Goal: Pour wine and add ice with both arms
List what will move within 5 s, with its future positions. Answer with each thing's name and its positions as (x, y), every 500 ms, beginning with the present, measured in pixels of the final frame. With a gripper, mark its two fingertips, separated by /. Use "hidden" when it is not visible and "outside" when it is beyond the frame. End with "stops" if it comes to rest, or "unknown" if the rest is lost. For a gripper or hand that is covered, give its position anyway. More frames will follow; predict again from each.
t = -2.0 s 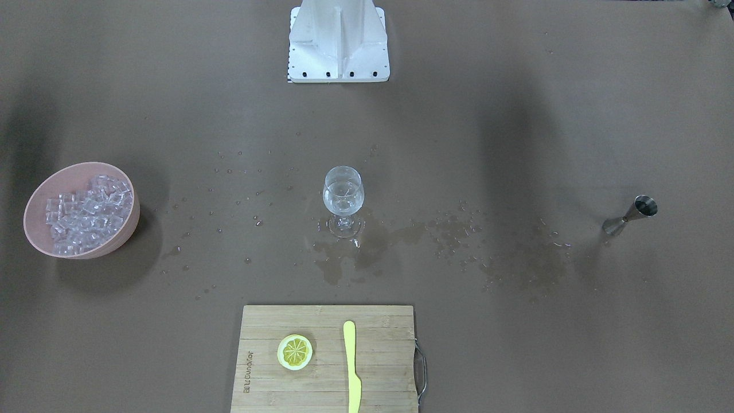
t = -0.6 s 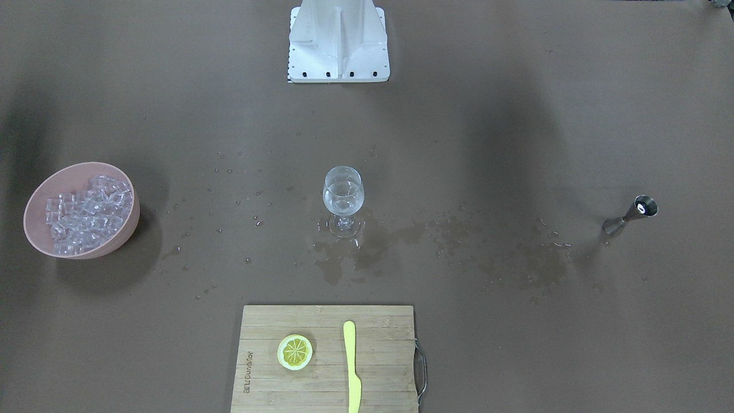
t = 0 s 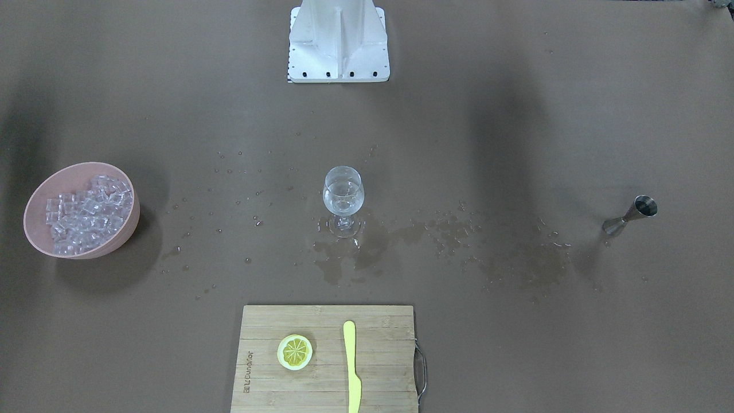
robot's left gripper: outside outside outside/(732, 119) outside outside/(698, 164) (694, 180)/(656, 169) (681, 190)/(641, 182) (686, 200)/(646, 195) (672, 209)/(631, 202) (647, 226)/(608, 220) (643, 231)/(608, 226)

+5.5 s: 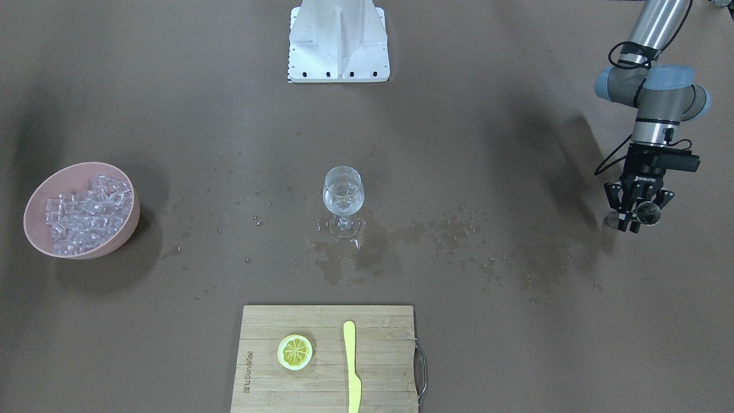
steel jigger: (634, 216) (564, 200) (494, 185) (427, 170) (385, 167) (370, 167) (373, 172) (379, 175) (383, 176) stops
robot's left gripper: (632, 233)/(621, 232) (612, 231)/(601, 229) (528, 216)/(516, 213) (421, 194)/(410, 191) (378, 187)/(368, 184) (374, 187)/(366, 184) (378, 190)/(371, 187) (390, 200)/(383, 197) (396, 204)/(389, 201) (395, 199)/(390, 197) (389, 193)/(385, 190)

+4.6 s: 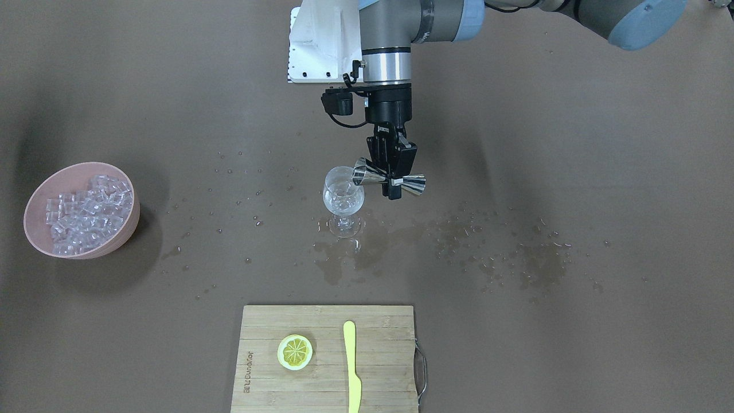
steel jigger: (389, 178) (387, 175) (385, 173) (407, 176) (439, 182) (480, 189) (592, 213) (636, 222) (642, 227) (640, 231) (638, 235)
robot's left gripper: (395, 198)/(389, 195) (387, 191)/(384, 188) (389, 191)/(387, 188) (388, 186)/(387, 182) (410, 190)/(406, 187) (487, 210)/(476, 208) (591, 231)/(578, 228) (636, 244)/(625, 241) (644, 241)/(633, 238) (646, 242)/(633, 239) (659, 237)/(618, 225)

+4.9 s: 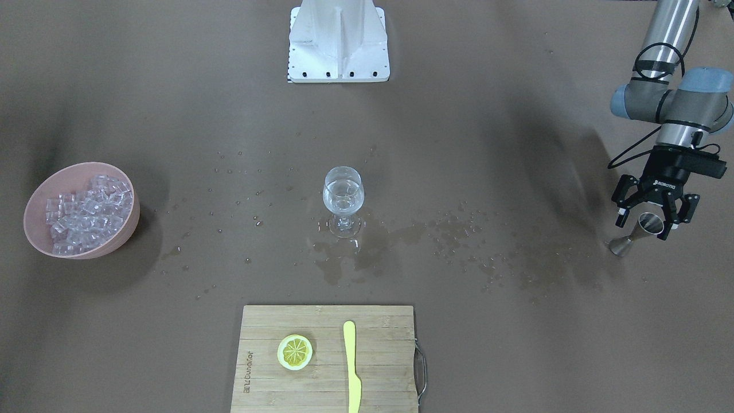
clear ice cube: (92, 205) (92, 205) (92, 205) (92, 205) (92, 205) (92, 205) (93, 205) (95, 205) (97, 205) (87, 202) (145, 181)
robot's left gripper: (657, 240)/(621, 229) (665, 230)/(623, 216) (705, 203)/(662, 190) outside/(699, 163) outside outside stops
robot's right gripper: outside outside outside outside (5, 189)/outside (53, 185)/(5, 207) (101, 191)/(56, 205) (105, 200)/(70, 210) (110, 203)/(100, 207) (105, 200)/(95, 204) (116, 180)/(105, 185)

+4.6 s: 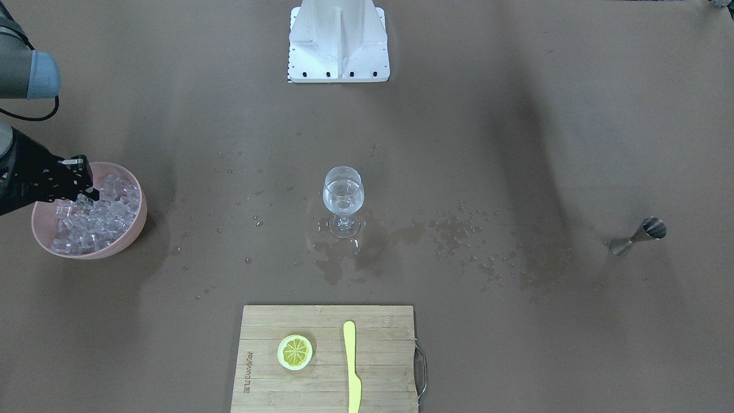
clear ice cube: (85, 201) (164, 175) (254, 156) (331, 158) (341, 163) (349, 170) (343, 191) stops
robot's right gripper: (100, 198)/(90, 202) (137, 174)/(125, 179) (276, 155)/(263, 157) (359, 166)/(346, 168) (367, 169)/(354, 171) (362, 172)/(349, 173) (365, 173)/(340, 175) (335, 168)/(285, 176) (172, 181)/(121, 194) outside outside

